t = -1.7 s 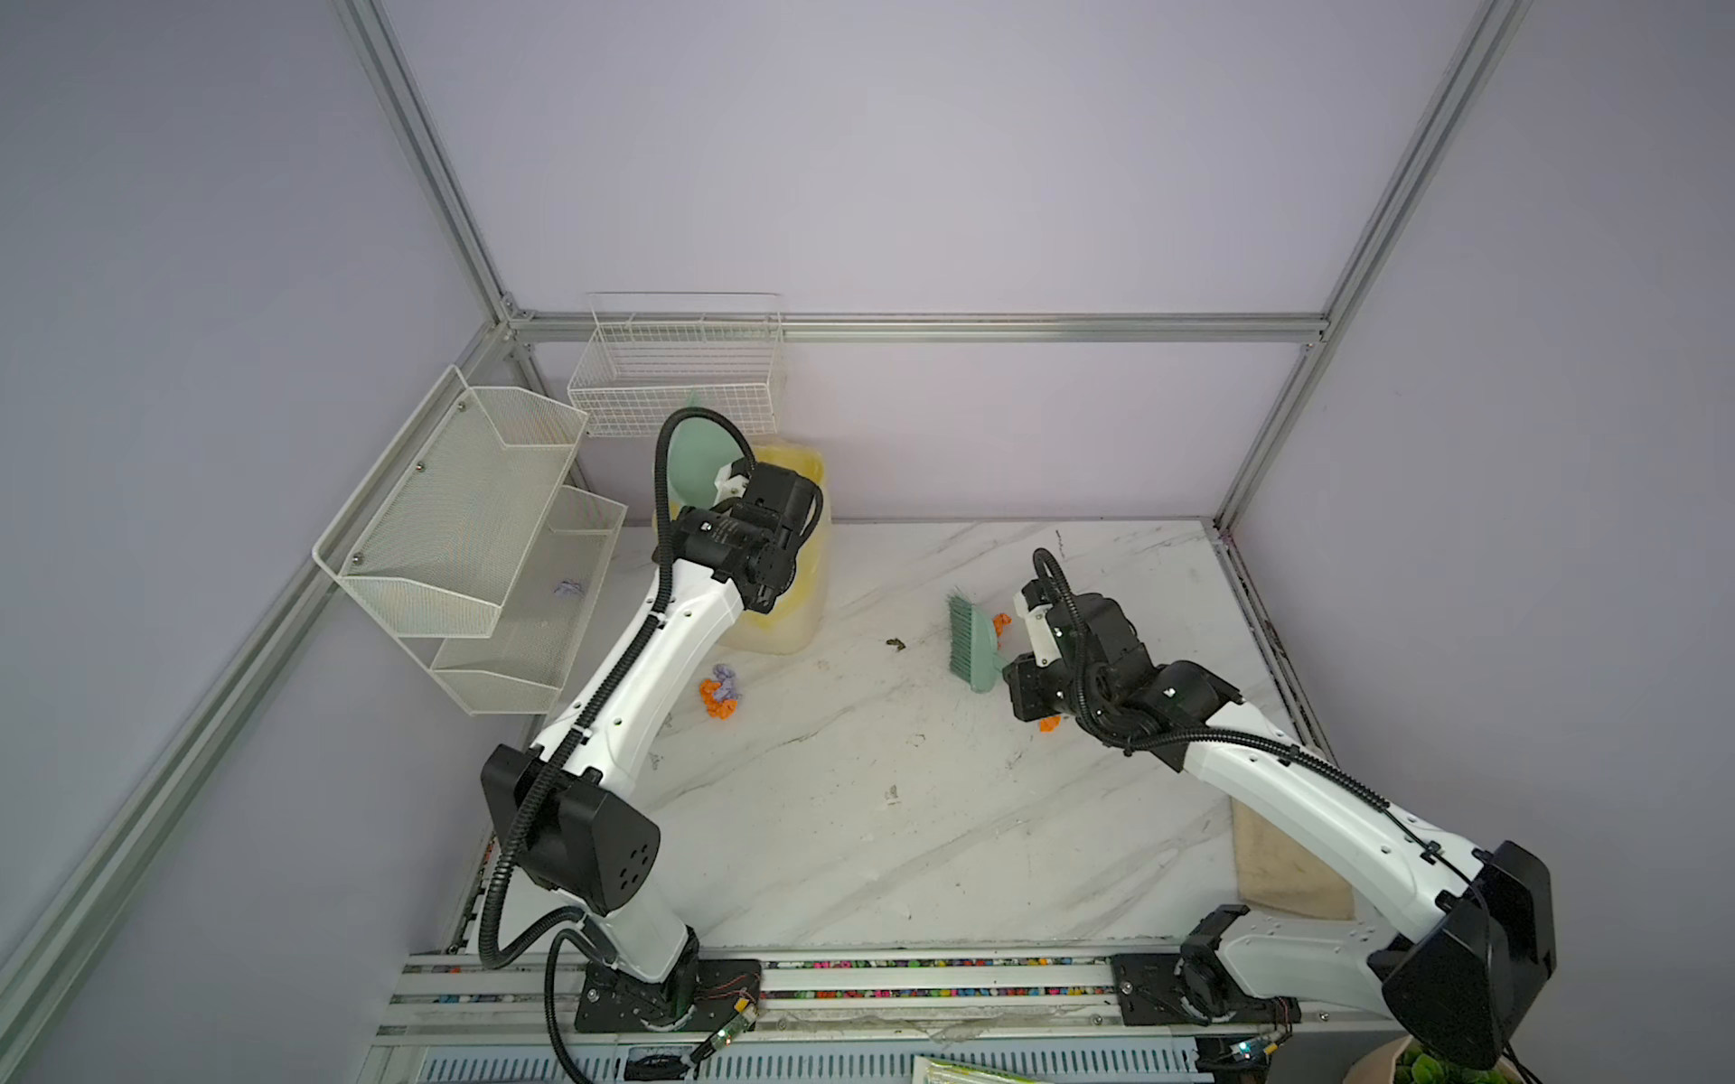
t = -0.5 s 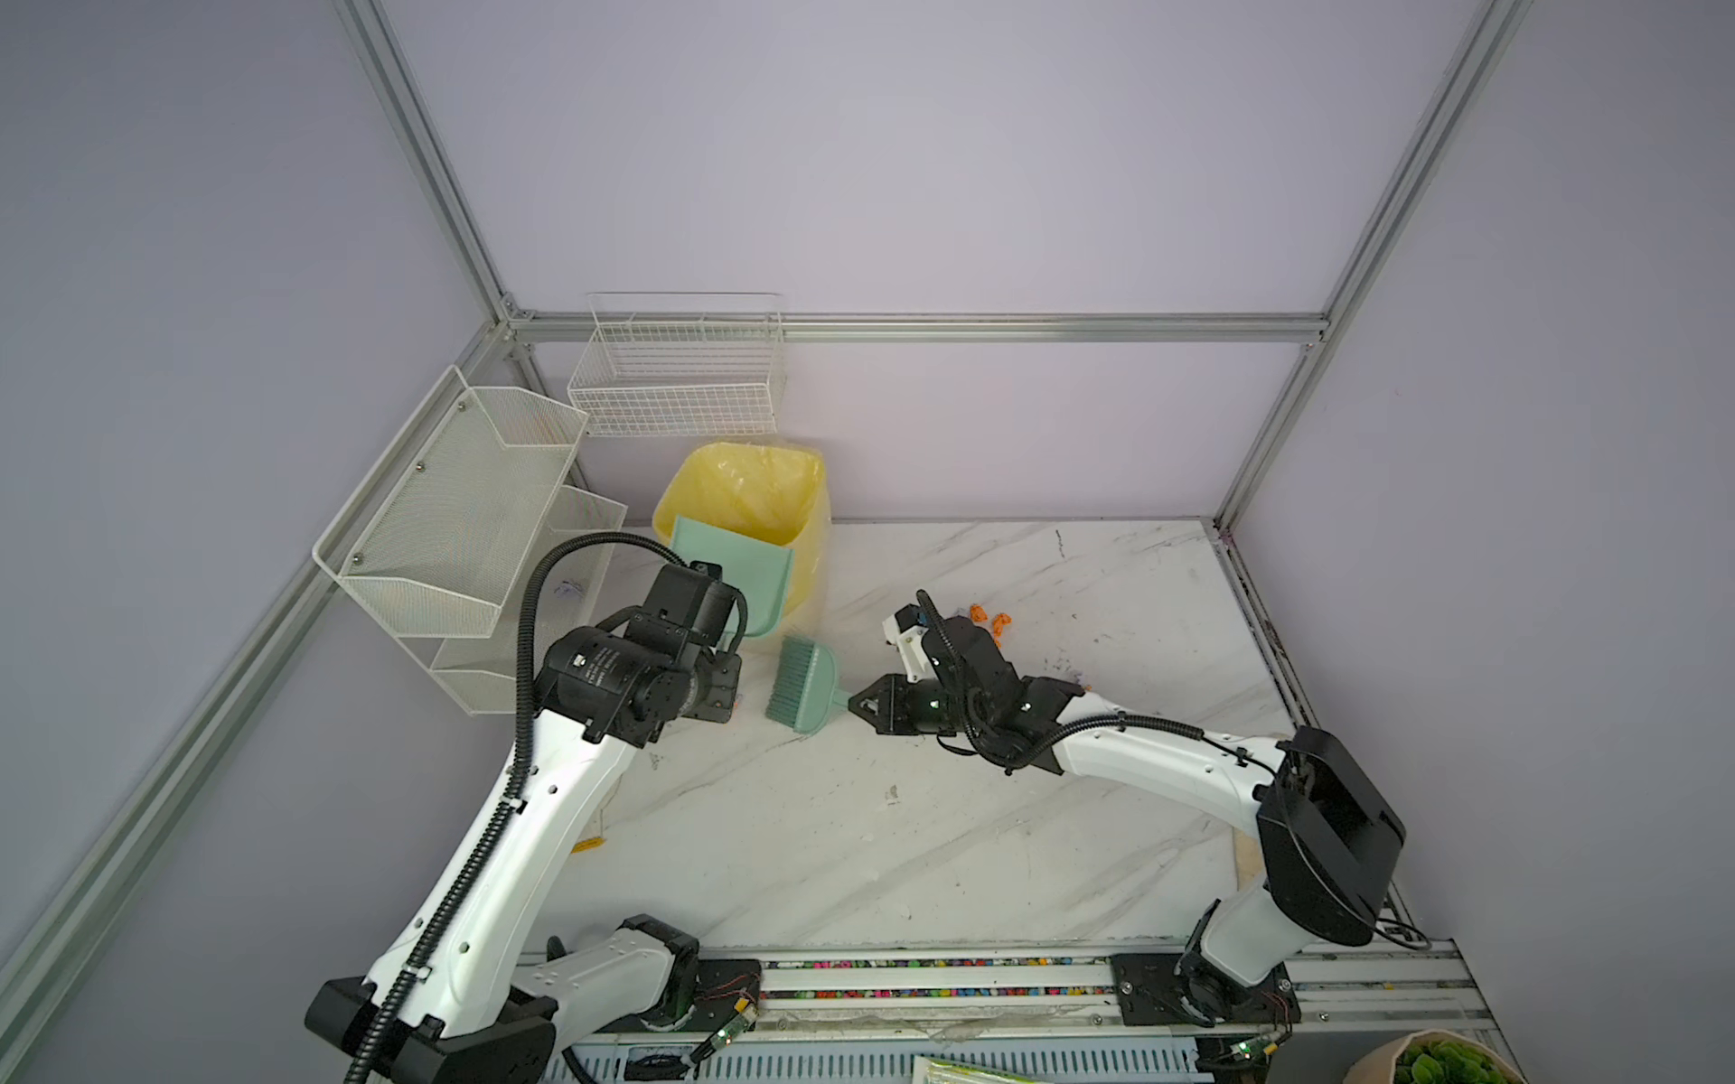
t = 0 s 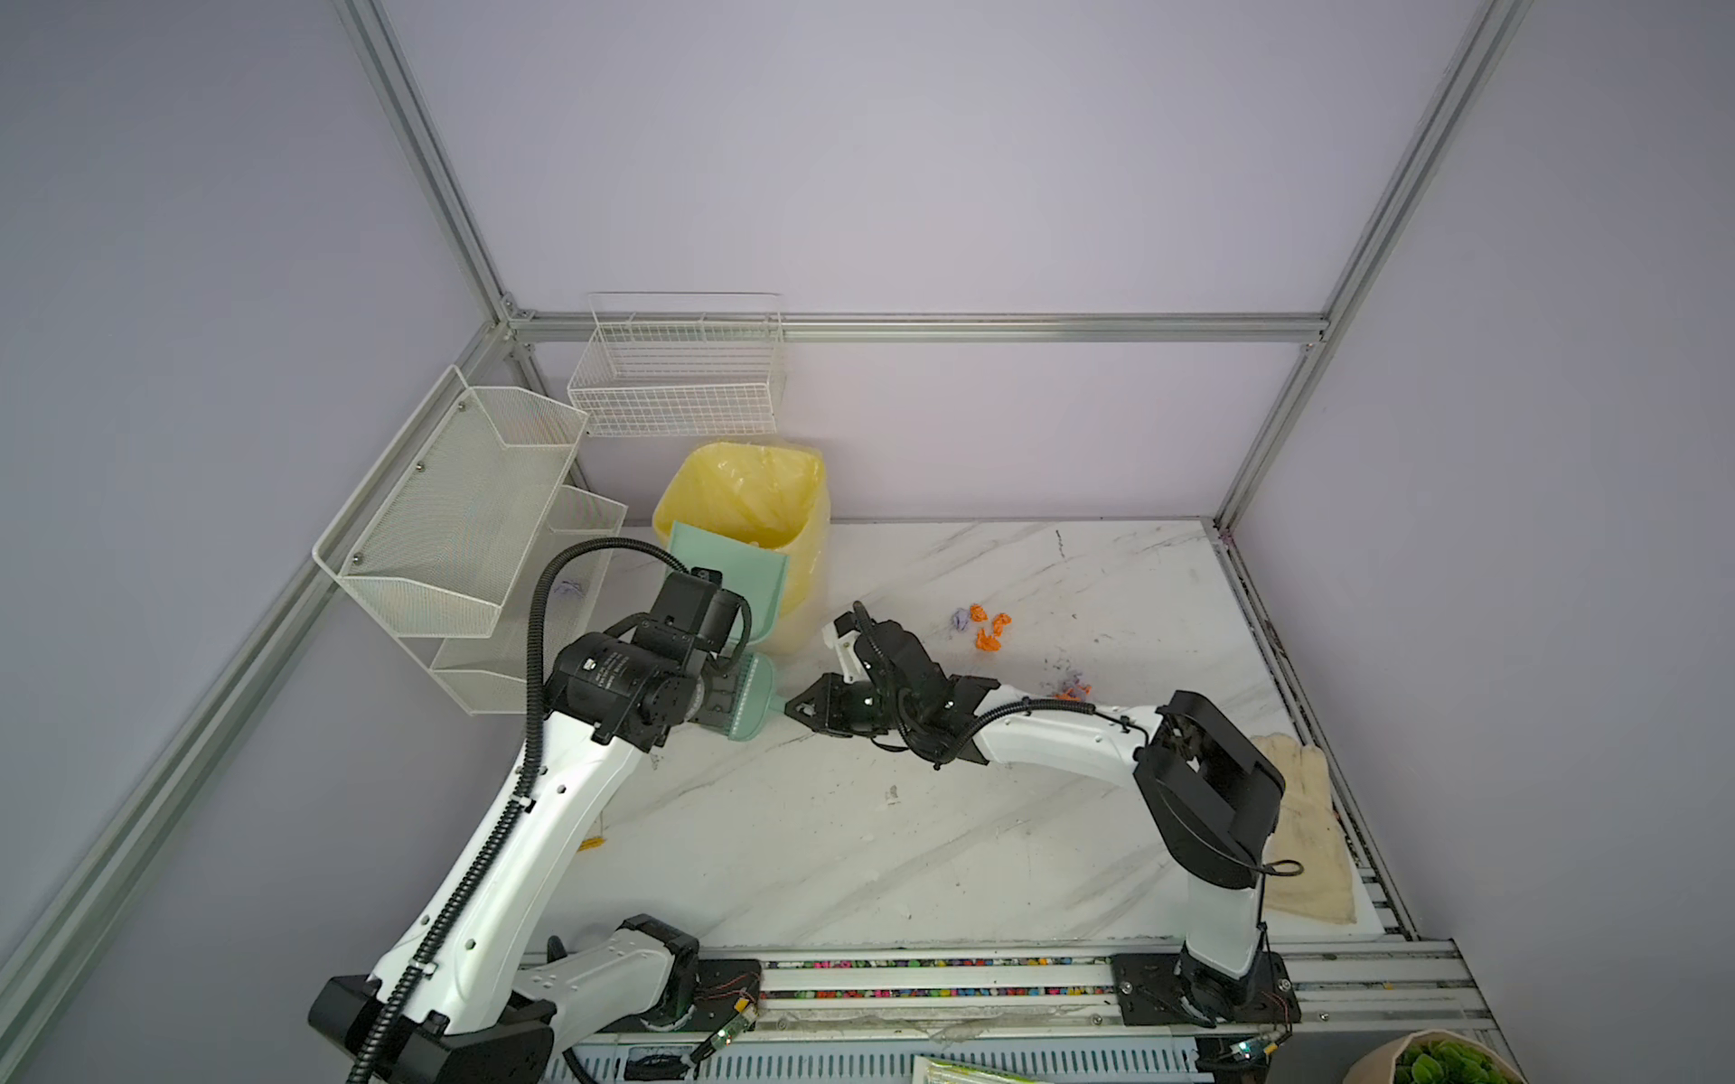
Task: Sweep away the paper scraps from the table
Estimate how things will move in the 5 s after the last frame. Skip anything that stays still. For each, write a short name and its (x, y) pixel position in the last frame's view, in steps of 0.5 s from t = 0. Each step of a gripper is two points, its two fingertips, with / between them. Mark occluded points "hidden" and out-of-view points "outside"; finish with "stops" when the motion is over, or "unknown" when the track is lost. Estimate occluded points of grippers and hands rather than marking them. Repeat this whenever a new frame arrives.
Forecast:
green dustpan: (724, 588) (725, 594) (728, 602) (733, 617) (750, 636) (774, 658) stops
green hand brush: (748, 696) (730, 698) (726, 700) (778, 701) (842, 694) (881, 666) (873, 648) (874, 659) (890, 652) (863, 648) (866, 659)
left gripper: (702, 653)/(718, 656) (702, 659)/(718, 662) (703, 667)/(719, 669) (707, 679)/(723, 682) (720, 695)/(736, 699) (738, 711)/(755, 717) stops
right gripper: (789, 702)/(786, 715) (769, 700)/(767, 714) (764, 700)/(761, 713) (816, 701)/(813, 715) (883, 701)/(880, 715) (923, 678)/(919, 692) (914, 657)/(909, 670) (913, 666)/(908, 679) (930, 663)/(927, 676) (898, 655)/(896, 668) (901, 666)/(898, 679)

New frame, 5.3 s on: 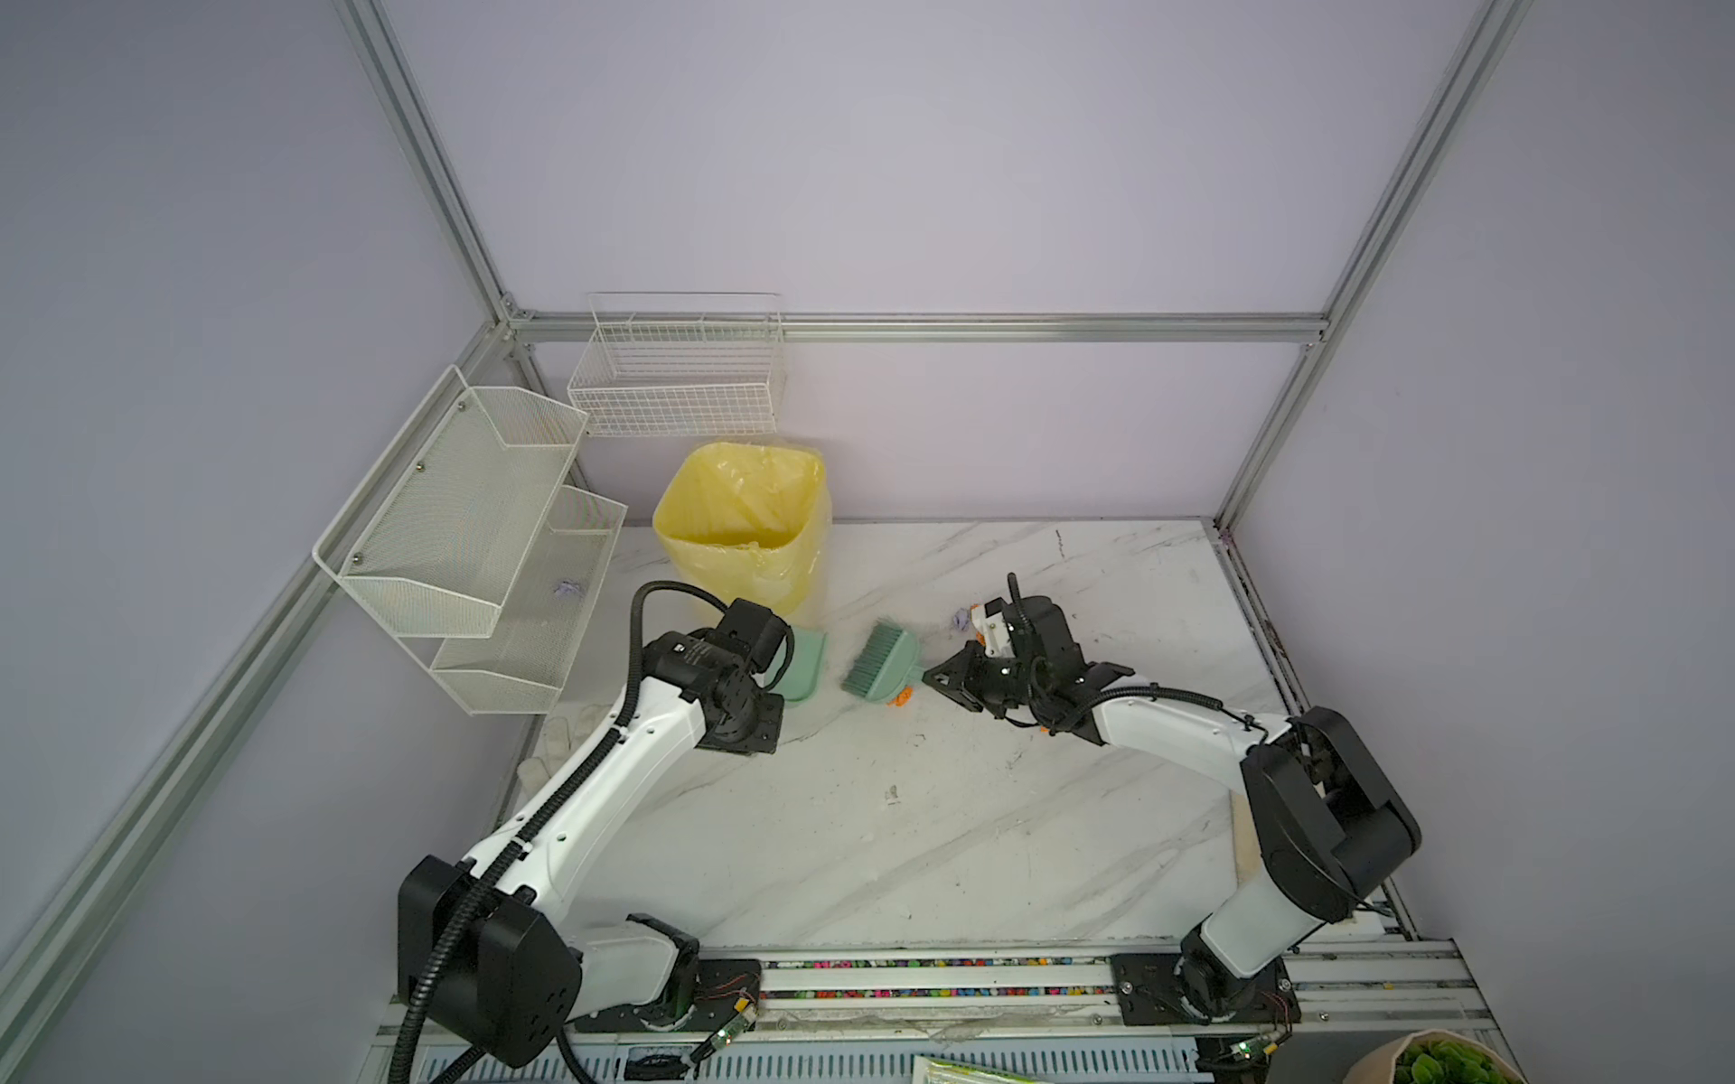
green dustpan: (784, 667) (794, 669) (835, 718) (844, 730) stops
green hand brush: (889, 664) (911, 648) (949, 618) (949, 618) (949, 621) (917, 644) (870, 683) (881, 629) (862, 607) (878, 645) (867, 699)
orange paper scrap: (900, 696) (897, 696) (897, 696) (897, 696) (897, 696) (888, 708) (853, 756) stops
purple paper scrap: hidden hidden (900, 677) (900, 677) (900, 677) (900, 677) hidden (849, 740) stops
left gripper: (748, 713)/(764, 718) (756, 718)/(773, 724) (794, 762)/(811, 767) (803, 771)/(820, 776) stops
right gripper: (927, 672)/(924, 686) (949, 659)/(946, 672) (984, 631)/(979, 645) (983, 631)/(977, 645) (981, 634)/(976, 648) (952, 657)/(947, 670) (911, 695)/(906, 708) (914, 645)/(908, 659) (897, 626)/(889, 640) (908, 669)/(900, 680) (908, 705)/(900, 718)

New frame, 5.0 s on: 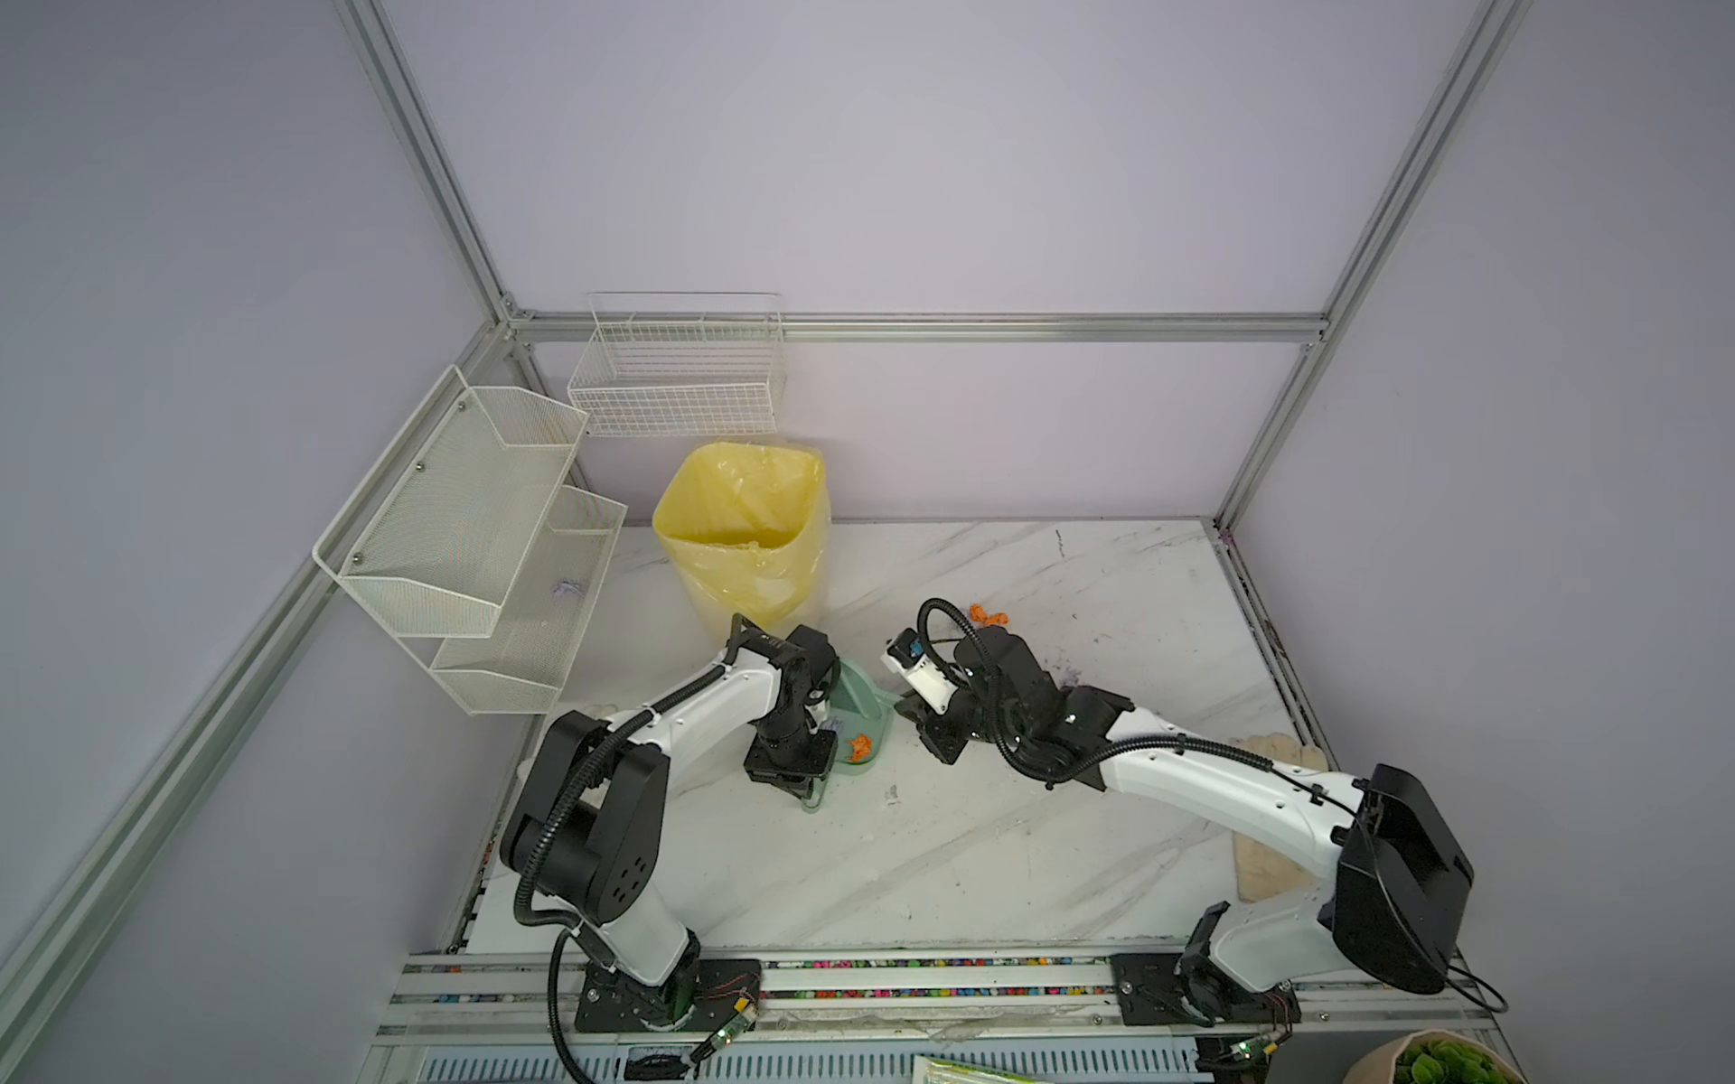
green dustpan: (849, 740) (849, 740) (843, 745) (838, 751) (831, 751) (822, 746) (829, 720) (841, 684) (855, 632) (859, 564) (828, 512)
green hand brush: (867, 699) (851, 653) (835, 656) (831, 667) (842, 694) (853, 696) (877, 668) (931, 640) (950, 632) stops
orange paper scrap: (859, 745) (862, 745) (859, 751) (852, 758) (848, 757) (839, 749) (844, 729) (860, 696) (877, 649) (881, 589) (884, 553)
orange paper scrap: hidden hidden (827, 694) (819, 704) (821, 728) (817, 736) (821, 715) (836, 681) (850, 631) (856, 576) (859, 542)
purple paper scrap: hidden hidden hidden hidden hidden (811, 751) (815, 731) (824, 698) (836, 650) (842, 593) (846, 558)
purple paper scrap: (843, 740) (843, 740) (838, 745) (833, 755) (829, 759) (822, 755) (826, 734) (838, 704) (852, 655) (857, 596) (859, 561)
left gripper: (805, 778)/(821, 783) (808, 778)/(824, 783) (802, 783)/(819, 789) (798, 792)/(814, 797) (792, 793)/(808, 799) (787, 789)/(803, 795) (791, 768)/(807, 773) (802, 742)/(819, 747) (814, 691)/(830, 697) (819, 625)/(835, 631) (795, 575)/(812, 580)
right gripper: (908, 705)/(900, 718) (892, 672)/(884, 686) (870, 675)/(862, 688) (873, 685)/(865, 698) (886, 702)/(878, 716) (902, 706)/(893, 719) (923, 686)/(916, 700) (967, 666)/(961, 680) (985, 665)/(977, 678) stops

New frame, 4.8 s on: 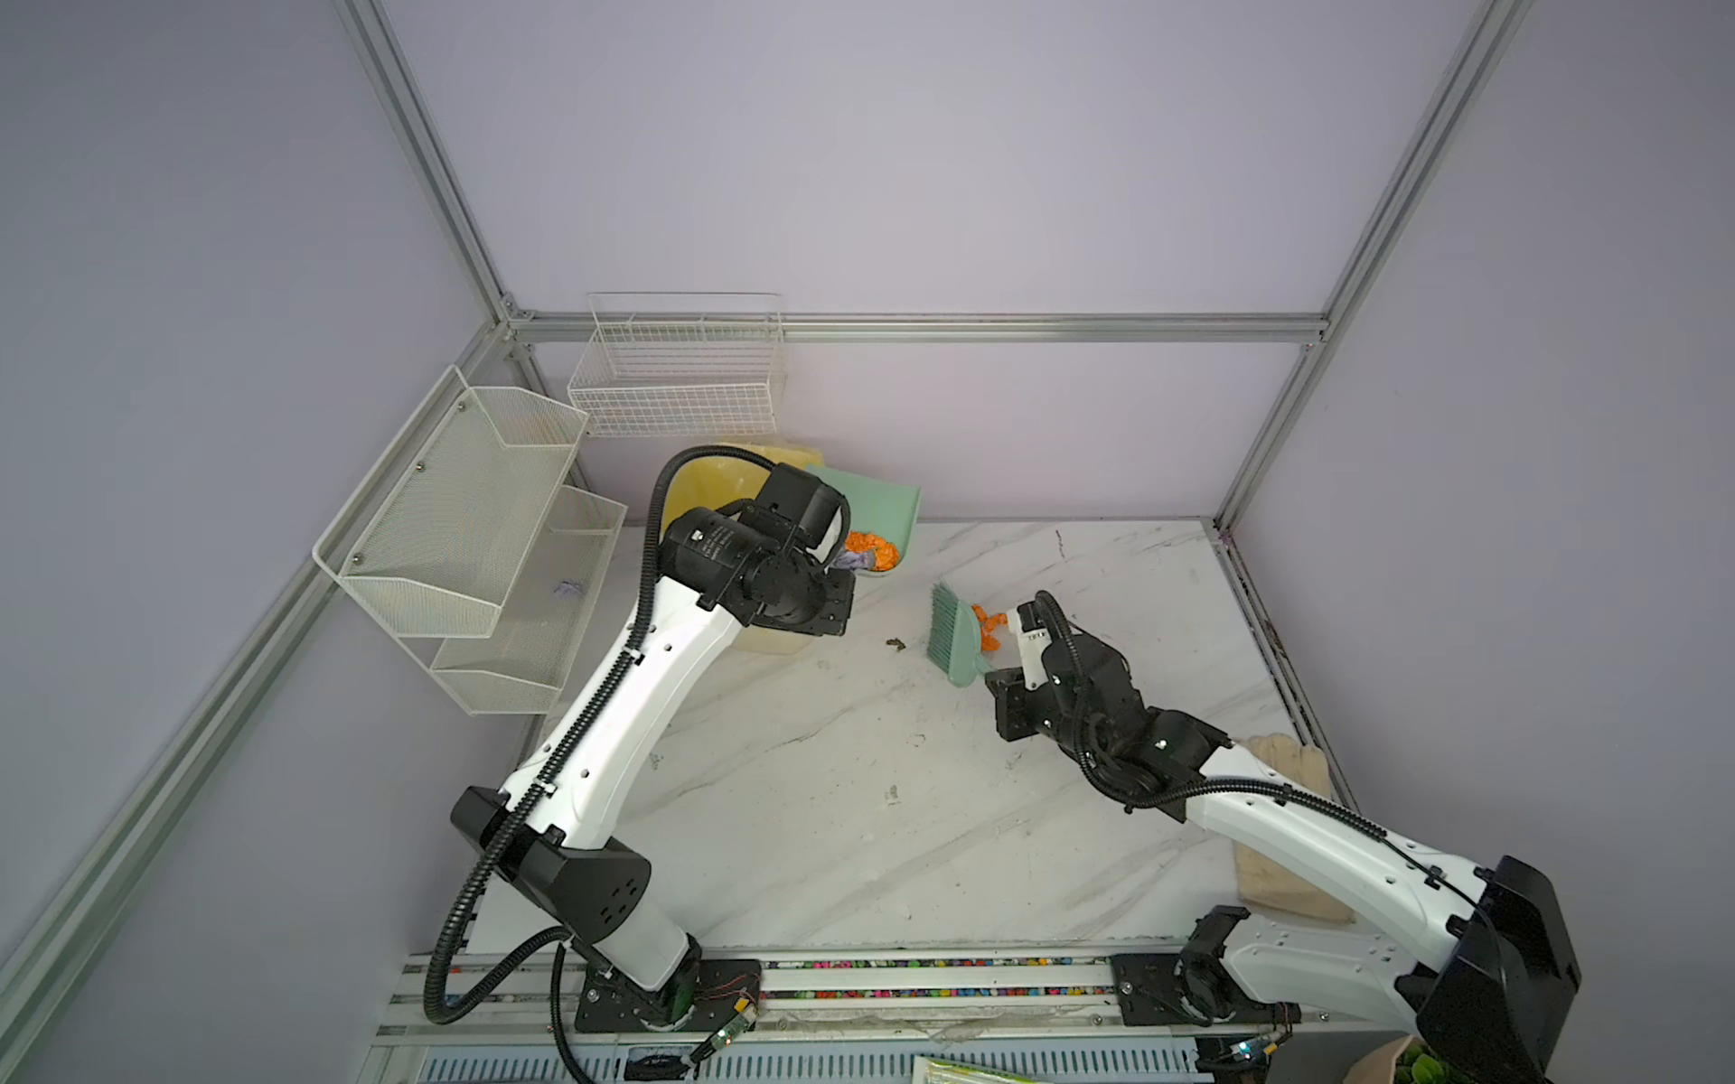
green dustpan: (862, 523) (777, 495) (692, 466) (683, 457) (693, 452) (717, 448) (751, 446) (806, 490) (875, 565) (934, 634) (956, 673)
green hand brush: (960, 640) (960, 638) (960, 637) (962, 637) (964, 637) (965, 632) (965, 624) (983, 613) (1012, 601) (1043, 591) (1075, 592)
left gripper: (821, 585)/(838, 591) (756, 558)/(772, 562) (691, 531)/(707, 534) (678, 522)/(693, 526) (678, 517)/(692, 524) (694, 515)/(708, 522) (721, 515)/(737, 521) (767, 554)/(783, 561) (826, 620)/(840, 629) (877, 680)/(891, 691) (899, 718)/(912, 729)
right gripper: (995, 672)/(987, 683) (995, 671)/(987, 682) (995, 670)/(987, 680) (997, 669)/(989, 680) (999, 669)/(991, 680) (1000, 664)/(992, 675) (1000, 656)/(992, 667) (1017, 644)/(1009, 655) (1046, 630)/(1037, 640) (1072, 618)/(1063, 629) (1089, 623)/(1078, 631)

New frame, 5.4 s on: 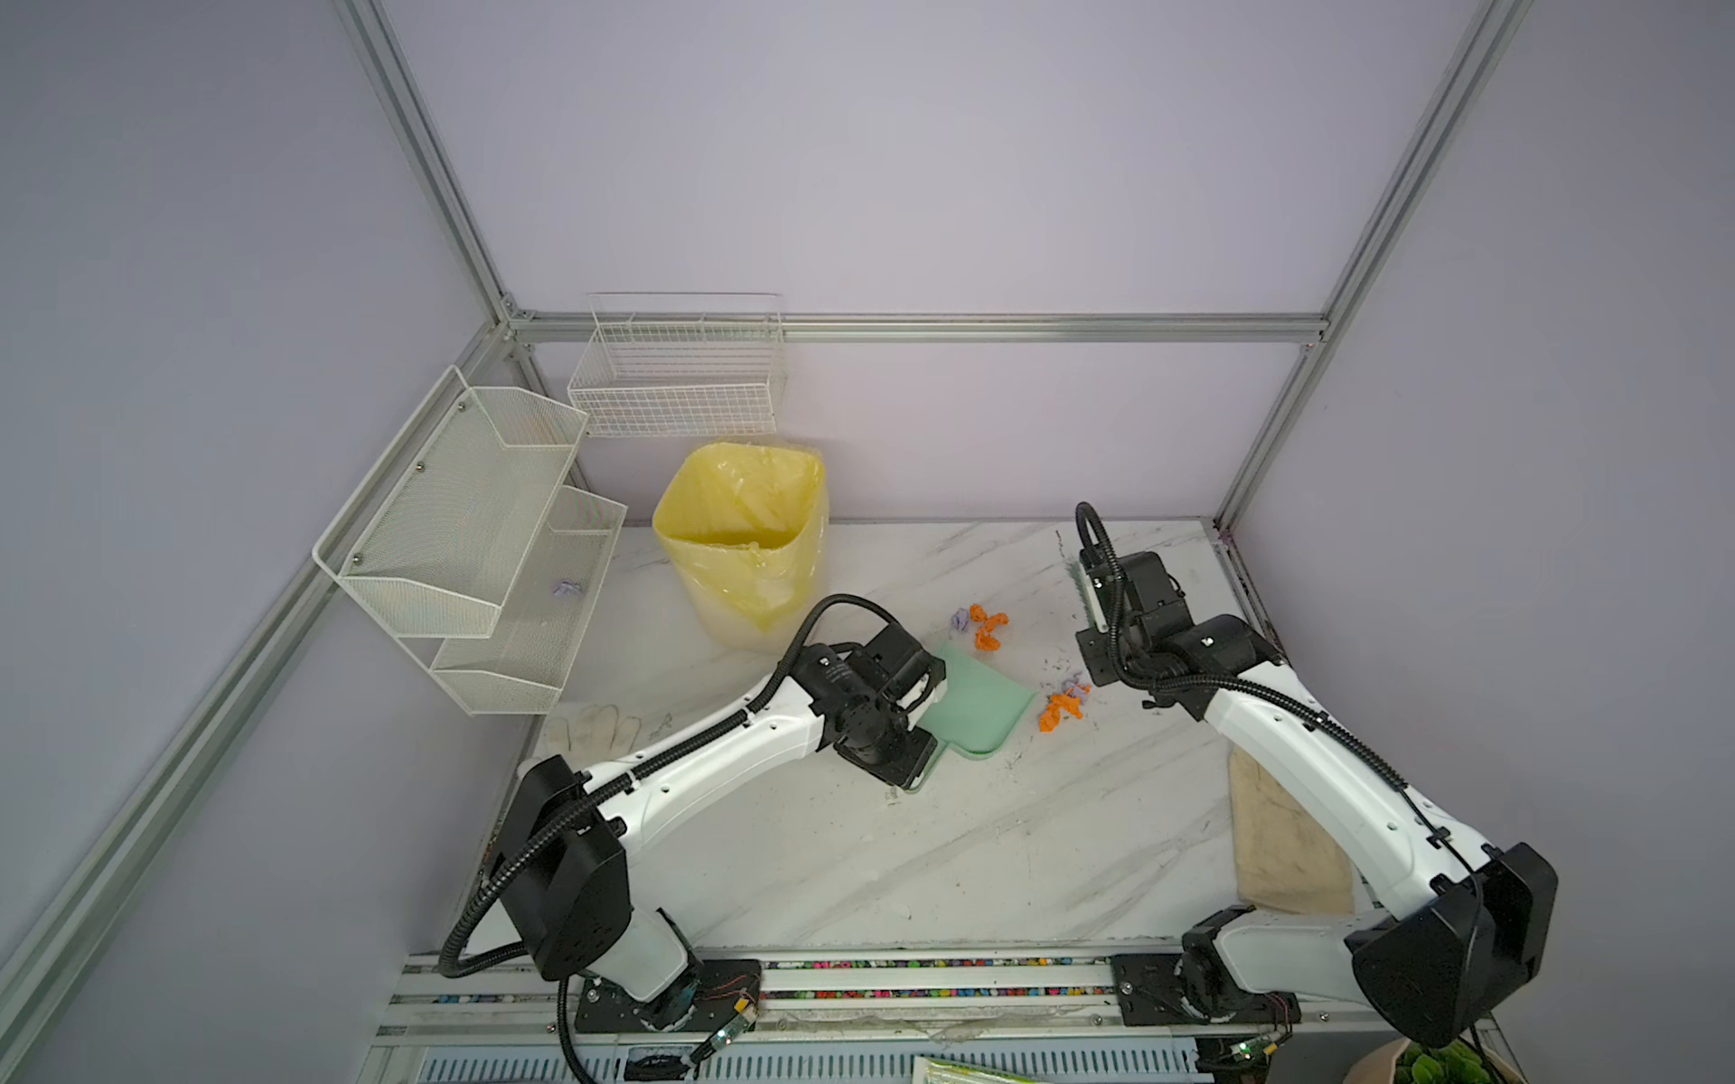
green dustpan: (973, 707) (980, 750) (982, 790) (988, 797) (999, 786) (1005, 771) (998, 760) (989, 747) (989, 732) (981, 710) (954, 671)
green hand brush: (1090, 599) (1099, 626) (1087, 644) (1074, 655) (1059, 666) (1039, 682) (1017, 693) (1010, 674) (1022, 637) (1036, 602) (1041, 607)
orange paper scrap: (1060, 710) (1060, 710) (1060, 710) (1058, 712) (1050, 722) (1035, 741) (1011, 755) (996, 750) (1000, 743) (989, 724) (962, 685)
purple paper scrap: (1071, 683) (1071, 683) (1071, 683) hidden hidden (1031, 717) (997, 733) (977, 731) (979, 721) (965, 705) (938, 666)
left gripper: (916, 751)/(930, 762) (923, 789)/(937, 800) (924, 819)/(938, 830) (929, 822)/(942, 833) (940, 810)/(953, 821) (945, 792)/(959, 803) (939, 782)/(953, 792) (933, 770)/(946, 781) (933, 759)/(946, 770) (922, 743)/(935, 753) (896, 710)/(910, 720)
right gripper: (1098, 631)/(1084, 640) (1098, 650)/(1084, 658) (1088, 664)/(1075, 673) (1078, 673)/(1065, 681) (1070, 681)/(1057, 689) (1060, 690)/(1047, 699) (1049, 694)/(1039, 705) (1047, 682)/(1039, 693) (1055, 659)/(1046, 669) (1065, 629)/(1057, 640) (1071, 638)/(1063, 649)

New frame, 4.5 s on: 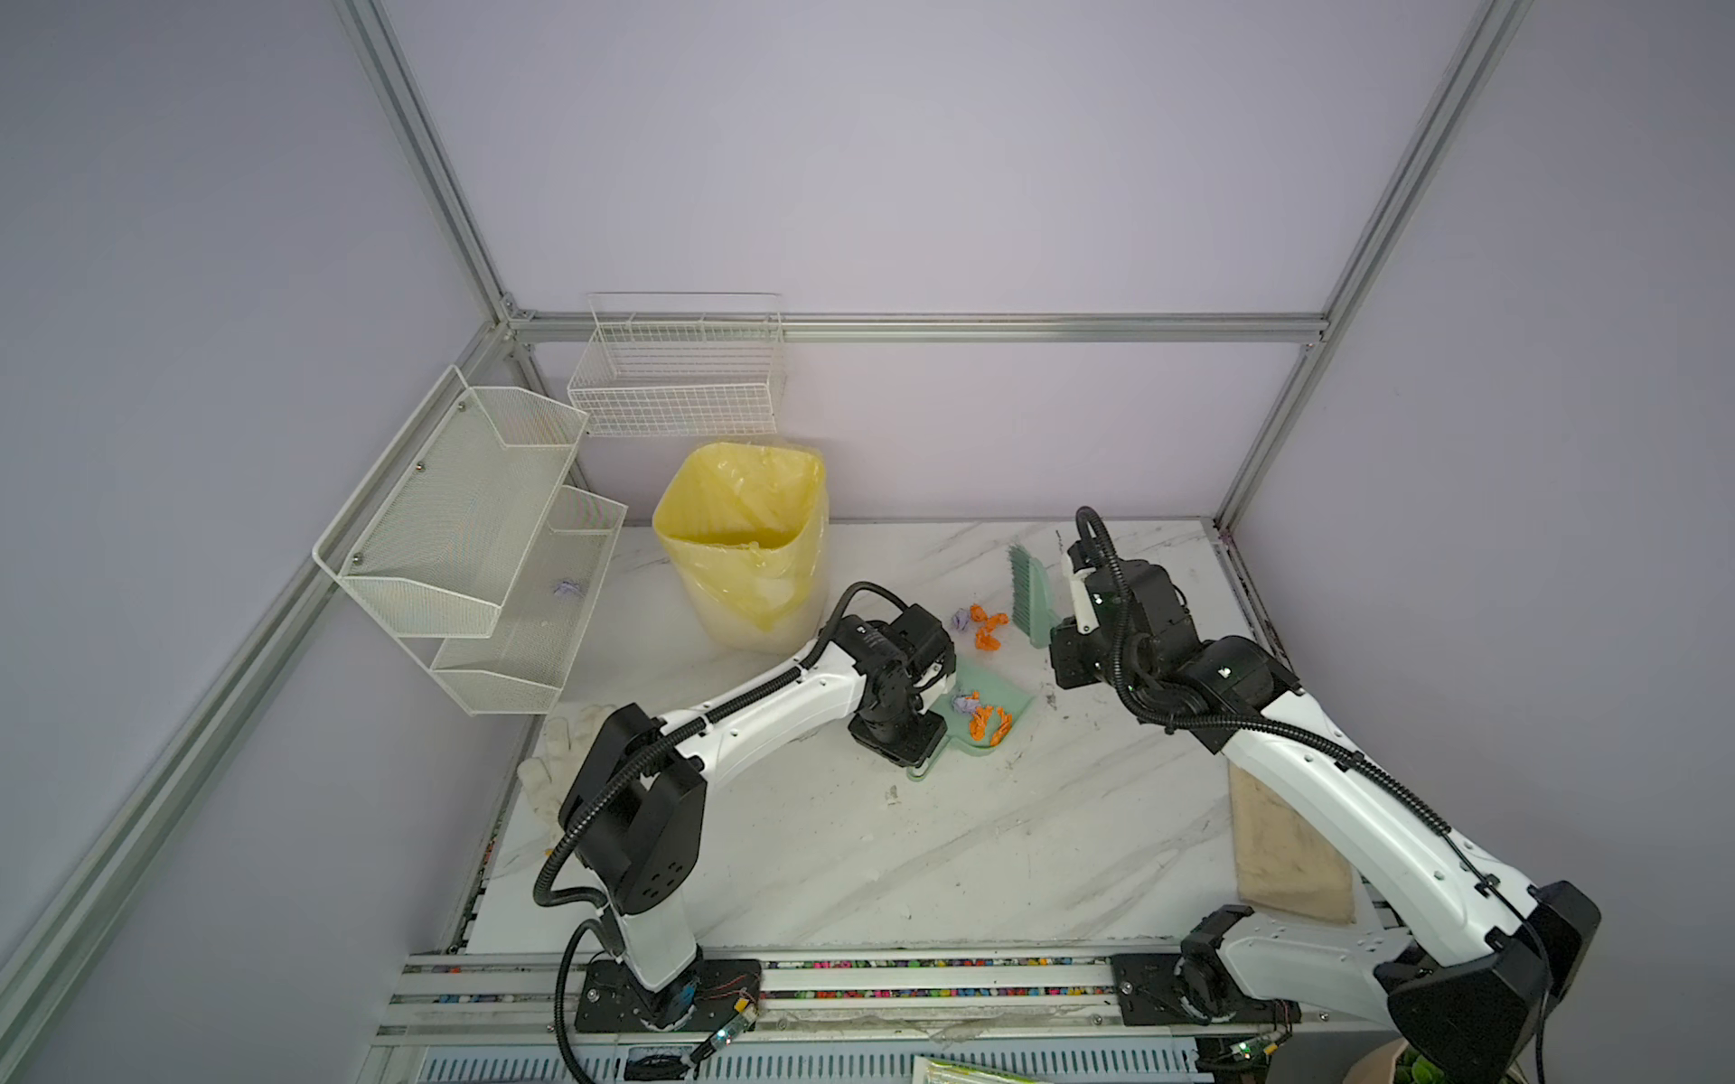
green dustpan: (981, 710) (954, 671) (924, 640) (903, 577) (843, 519) (762, 467) (697, 428) (699, 442) (698, 441) (732, 425) (799, 423)
green hand brush: (1036, 602) (1041, 607) (1044, 612) (1041, 614) (1040, 619) (1037, 626) stops
orange paper scrap: (989, 724) (962, 685) (935, 653) (913, 598) hidden hidden hidden hidden hidden hidden hidden
purple paper scrap: (965, 705) (938, 666) (911, 640) (891, 587) hidden hidden hidden hidden hidden hidden hidden
left gripper: (922, 743)/(935, 753) (896, 710)/(910, 720) (870, 677)/(884, 688) (847, 623)/(861, 634) (800, 572)/(814, 581) (736, 527)/(752, 532) (685, 493)/(701, 496) (684, 503)/(698, 509) (678, 502)/(692, 510) (705, 492)/(720, 499) (764, 493)/(780, 500)
right gripper: (1065, 629)/(1057, 640) (1071, 638)/(1063, 649) (1074, 645)/(1065, 656) (1074, 647)/(1065, 657) (1072, 652)/(1064, 663) stops

